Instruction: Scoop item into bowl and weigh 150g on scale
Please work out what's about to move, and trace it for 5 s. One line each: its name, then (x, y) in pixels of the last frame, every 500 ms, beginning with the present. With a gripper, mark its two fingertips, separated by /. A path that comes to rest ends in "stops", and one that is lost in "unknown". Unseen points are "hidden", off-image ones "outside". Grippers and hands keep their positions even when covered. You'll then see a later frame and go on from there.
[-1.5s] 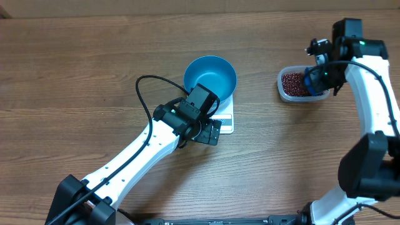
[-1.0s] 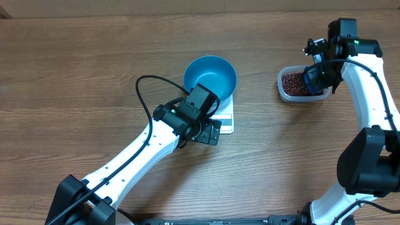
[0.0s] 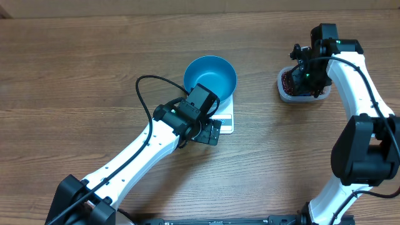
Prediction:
blue plastic scoop: (304, 85) (305, 84) (307, 84) (309, 83) (310, 80) (311, 77) (296, 70) (270, 61) (244, 53) (221, 54) (218, 59)
robot's right gripper: (297, 90)/(297, 90) (295, 92)/(295, 92) (303, 90)/(303, 90) (315, 87)/(315, 87) (322, 85)/(322, 85) (320, 85)/(320, 85) (319, 75)/(319, 75) (289, 66)/(289, 66) (253, 57)/(253, 57) (234, 60)/(234, 60) (229, 63)/(229, 63)

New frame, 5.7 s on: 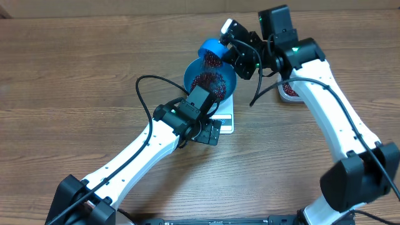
blue plastic scoop: (214, 52) (215, 51) (215, 51) (227, 49) (239, 48) (282, 56) (309, 73) (302, 82) (295, 83) (309, 81) (308, 75)
robot's right gripper: (225, 58)/(225, 58) (227, 59)/(227, 59) (228, 59)/(228, 59) (228, 60)/(228, 60) (242, 54)/(242, 54) (294, 57)/(294, 57) (319, 75)/(319, 75) (304, 87)/(304, 87) (296, 88)/(296, 88) (317, 83)/(317, 83) (315, 78)/(315, 78)

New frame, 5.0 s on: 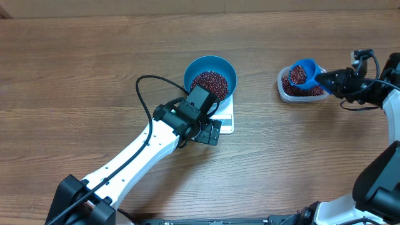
blue plastic scoop: (308, 75) (263, 51) (221, 49) (216, 55) (211, 51) (214, 49) (217, 51) (223, 54) (226, 58) stops
robot's right gripper: (315, 78)/(315, 78) (274, 56)/(274, 56) (234, 55)/(234, 55) (223, 65)/(223, 65) (223, 60)/(223, 60) (226, 61)/(226, 61) (227, 63)/(227, 63) (234, 62)/(234, 62) (235, 66)/(235, 66) (235, 69)/(235, 69) (235, 65)/(235, 65)

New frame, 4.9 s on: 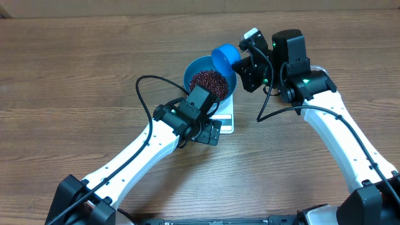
blue plastic scoop: (227, 60) (221, 62) (215, 72) (211, 77) (210, 81) (207, 83) (203, 80) (206, 75) (208, 74) (208, 74) (219, 68)
robot's right gripper: (235, 66)/(235, 66) (228, 71)/(228, 71) (223, 79)/(223, 79) (219, 83)/(219, 83) (219, 91)/(219, 91) (215, 87)/(215, 87) (210, 88)/(210, 88) (219, 78)/(219, 78) (219, 78)/(219, 78) (220, 77)/(220, 77) (223, 71)/(223, 71)

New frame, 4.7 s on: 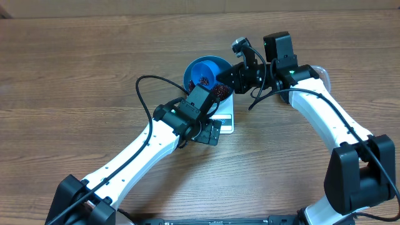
blue plastic scoop: (208, 74) (227, 64) (246, 54) (275, 56) (297, 73) (307, 83) (311, 83) (305, 83) (305, 84) (308, 86) (309, 87)
robot's right gripper: (219, 77)/(219, 77) (231, 68)/(231, 68) (260, 58)/(260, 58) (288, 60)/(288, 60) (308, 75)/(308, 75) (315, 85)/(315, 85) (321, 83)/(321, 83) (309, 86)/(309, 86) (311, 86)/(311, 86) (304, 84)/(320, 82) (309, 72)/(338, 69)

